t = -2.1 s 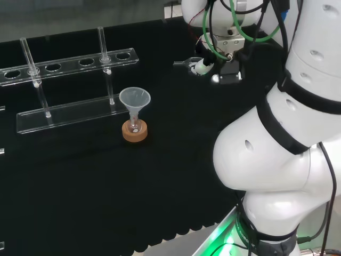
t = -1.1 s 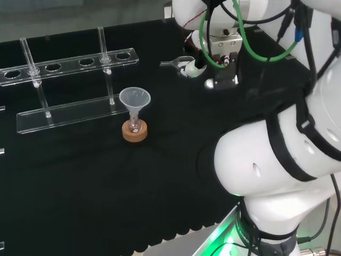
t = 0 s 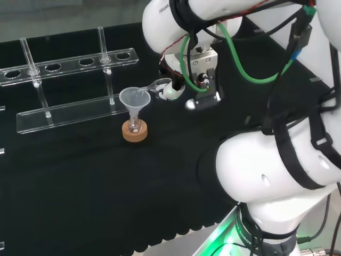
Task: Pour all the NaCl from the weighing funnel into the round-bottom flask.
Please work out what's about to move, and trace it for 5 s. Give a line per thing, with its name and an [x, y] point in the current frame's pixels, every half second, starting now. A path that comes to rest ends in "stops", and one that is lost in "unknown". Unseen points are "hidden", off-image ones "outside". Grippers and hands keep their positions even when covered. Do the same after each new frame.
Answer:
robot's hand: [164, 88] [161, 85] [161, 84] [163, 84] [164, 84] [164, 84] [163, 84] [162, 83] stops

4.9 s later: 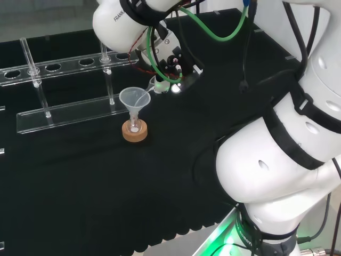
clear glass weighing funnel: [155, 84] [154, 82] [153, 82] [152, 83] [151, 83] [149, 83] [147, 83] [146, 83] [140, 84] [129, 80] [142, 77]
robot's hand: [162, 82] [161, 80] [161, 79] [159, 79] [159, 78] [157, 78] [155, 77] [154, 76] [149, 80] [134, 70] [176, 61]

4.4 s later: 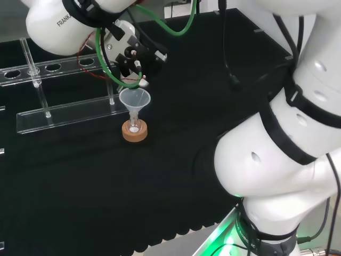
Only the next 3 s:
clear glass weighing funnel: [127, 81] [139, 78] [152, 75] [162, 72] [162, 68] [164, 64] [165, 61]
robot's hand: [134, 72] [164, 62] [196, 61] [168, 65] [168, 64] [173, 62] [176, 62]

